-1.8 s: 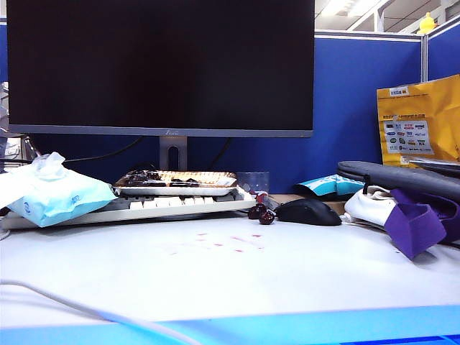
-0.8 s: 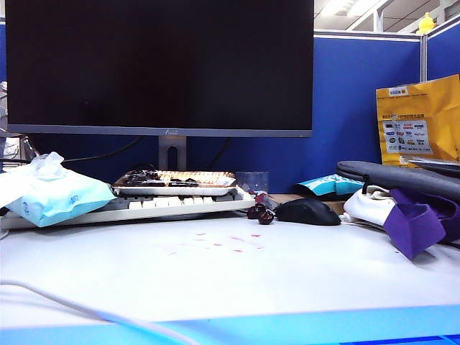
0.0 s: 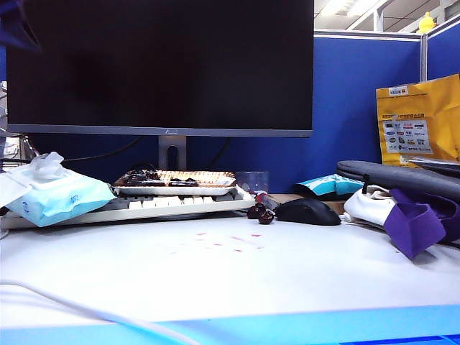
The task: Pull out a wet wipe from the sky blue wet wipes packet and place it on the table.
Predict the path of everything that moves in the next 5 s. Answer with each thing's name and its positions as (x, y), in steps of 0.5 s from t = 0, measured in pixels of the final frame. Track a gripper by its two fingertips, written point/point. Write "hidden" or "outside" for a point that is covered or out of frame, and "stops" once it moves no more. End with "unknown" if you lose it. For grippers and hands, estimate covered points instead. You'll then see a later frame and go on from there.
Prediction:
white wet wipe: (49, 170) (49, 170) (49, 170) (49, 170) (49, 171) (49, 170) (61, 139) (84, 123) (86, 159) (87, 195) (86, 233)
black robot gripper: (0, 43)/(40, 50) (1, 83)/(40, 89) (26, 110)/(61, 111) (37, 131)/(68, 130) (41, 150)/(60, 149) (48, 161)/(52, 159) (63, 106)/(68, 104) (93, 70)/(98, 69) (83, 98)/(99, 95) (73, 126)/(101, 122) (73, 128)/(103, 123)

